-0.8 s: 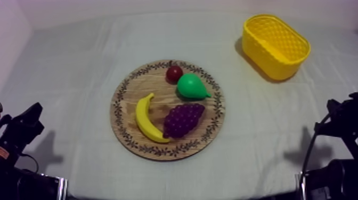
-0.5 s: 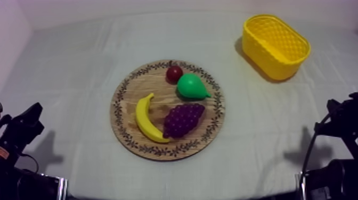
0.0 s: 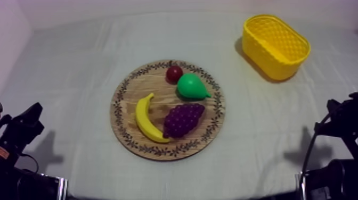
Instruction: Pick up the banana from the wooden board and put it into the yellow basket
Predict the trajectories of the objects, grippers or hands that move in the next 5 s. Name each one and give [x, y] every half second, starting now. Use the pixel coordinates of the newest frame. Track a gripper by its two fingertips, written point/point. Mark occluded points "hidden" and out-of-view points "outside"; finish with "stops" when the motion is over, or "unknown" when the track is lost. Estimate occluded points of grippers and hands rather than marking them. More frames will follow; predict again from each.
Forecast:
robot's right gripper: [330, 102]/[330, 102] [331, 103]/[331, 103] [343, 85]/[343, 85] [356, 37]/[356, 37] [324, 3]/[324, 3] [258, 23]/[258, 23] [211, 53]/[211, 53] [177, 73]/[195, 63] [145, 87]/[182, 69] [125, 113]/[161, 93] [127, 127]/[159, 106]

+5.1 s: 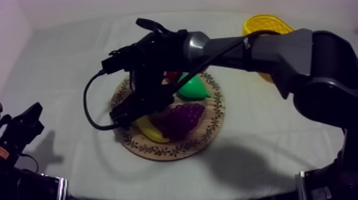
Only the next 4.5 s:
yellow banana: [146, 121] [149, 113] [153, 106] [189, 28] [271, 2] [288, 27] [268, 52] stops
purple grape bunch: [183, 120] [185, 115] [186, 110] [189, 118] [190, 120] [192, 123] stops
robot's right gripper: [127, 127]/[159, 106] [138, 125]/[157, 111] [144, 108]/[155, 100] [181, 20]/[194, 17] outside [279, 19]/[291, 20] [285, 19]/[308, 22] [320, 12]/[329, 13] [332, 59]/[332, 59] [319, 105]/[319, 105]

